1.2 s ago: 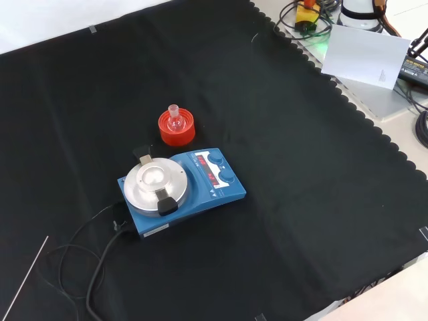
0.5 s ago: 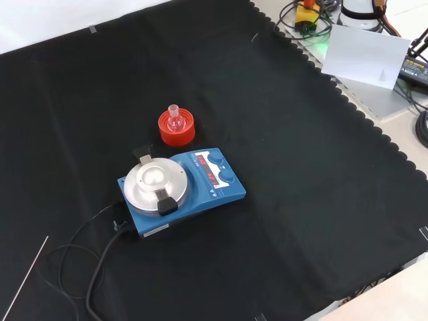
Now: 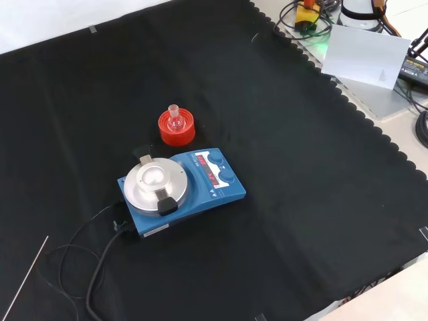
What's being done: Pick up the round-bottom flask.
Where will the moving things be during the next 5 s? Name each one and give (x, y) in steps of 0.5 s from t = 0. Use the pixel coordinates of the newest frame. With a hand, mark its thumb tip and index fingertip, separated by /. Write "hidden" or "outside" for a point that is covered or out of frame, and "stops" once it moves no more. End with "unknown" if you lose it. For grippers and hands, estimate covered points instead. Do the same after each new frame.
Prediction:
white robot hand: outside outside outside (196, 58)/(154, 46) (190, 60)/(150, 46) (191, 83)/(154, 73) (192, 102)/(157, 93) (193, 110)/(160, 101) (192, 113)/(160, 104) (189, 114)/(158, 105) (187, 115)/(157, 107)

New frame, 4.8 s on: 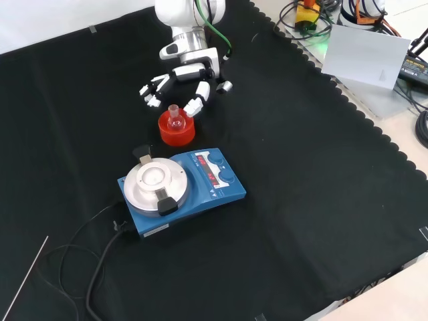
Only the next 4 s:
glass round-bottom flask: (176, 120) (176, 120) (176, 120) (176, 120) (176, 120) (175, 119) (175, 118) (170, 98) (170, 84)
white robot hand: (187, 114)/(156, 106) (186, 116)/(157, 108) (185, 118)/(156, 112) (184, 118)/(159, 113) (183, 117)/(162, 114) (182, 116)/(165, 113) (181, 115)/(167, 111) (175, 94)/(162, 90) (175, 81)/(161, 77)

